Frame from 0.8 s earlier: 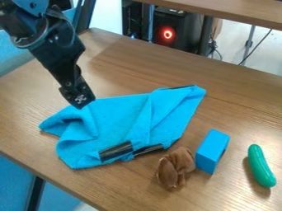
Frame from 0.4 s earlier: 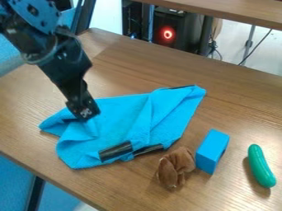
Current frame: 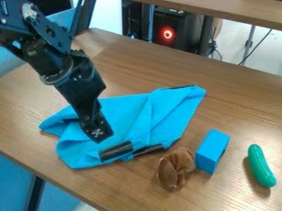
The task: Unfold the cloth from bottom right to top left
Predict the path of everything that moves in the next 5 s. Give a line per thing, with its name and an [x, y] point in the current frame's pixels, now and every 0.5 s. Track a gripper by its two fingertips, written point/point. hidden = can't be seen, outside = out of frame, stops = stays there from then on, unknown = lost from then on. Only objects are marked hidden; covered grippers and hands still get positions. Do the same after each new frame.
blue cloth with black tape: [126, 125] [126, 125] [126, 125] [125, 125] [123, 120] [120, 112] [122, 108] [126, 106] [126, 101] [123, 93] [123, 94]
black robot gripper: [104, 140]/[104, 129] [110, 158]/[110, 144] [115, 169]/[114, 152] [108, 163]/[112, 153] [95, 117]/[98, 111] [89, 76]/[91, 72] [94, 68]/[94, 64] [100, 66]/[98, 63] [104, 60]/[101, 57] [105, 50]/[102, 47] [107, 52]/[102, 49]

